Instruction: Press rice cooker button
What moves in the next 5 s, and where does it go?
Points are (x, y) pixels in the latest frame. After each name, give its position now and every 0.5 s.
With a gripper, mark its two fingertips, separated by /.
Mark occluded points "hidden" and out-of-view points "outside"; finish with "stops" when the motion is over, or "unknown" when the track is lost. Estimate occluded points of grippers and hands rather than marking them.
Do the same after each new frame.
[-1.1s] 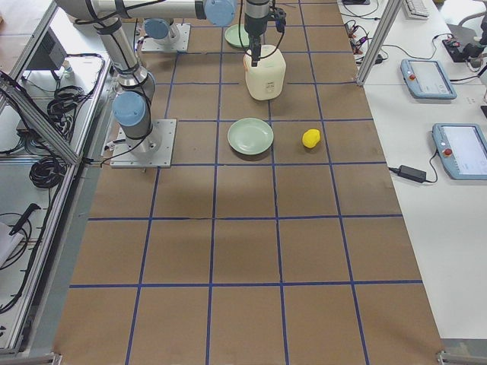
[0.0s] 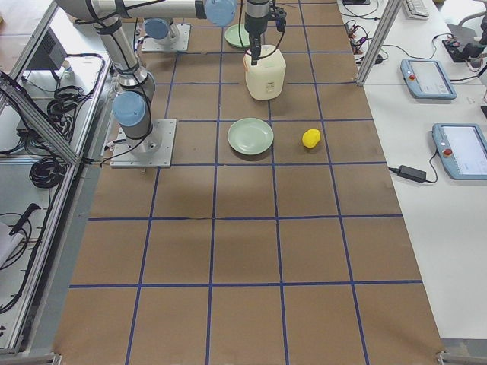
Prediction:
robot gripper: (253, 65)/(256, 65) (252, 63)/(254, 63) (251, 61)/(253, 61) (259, 58)/(261, 58) (265, 57)/(267, 57) (268, 60)/(270, 60) (271, 62)/(274, 62) (272, 63)/(275, 63) stops

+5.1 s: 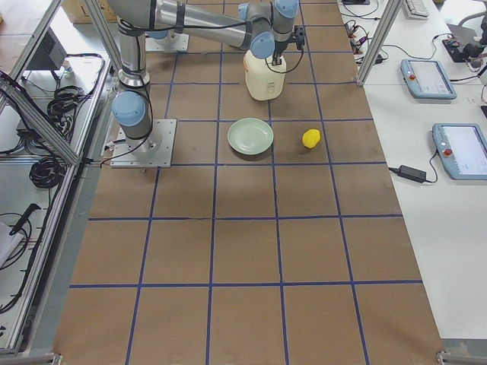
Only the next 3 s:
cream rice cooker: (265, 73) (265, 69) (264, 64) stops
robot gripper: (275, 65)/(277, 65) (268, 55)/(270, 55) (260, 45)/(263, 45) (255, 39)/(257, 39) (254, 50)/(256, 50) (253, 60)/(256, 60) (252, 65)/(254, 65)

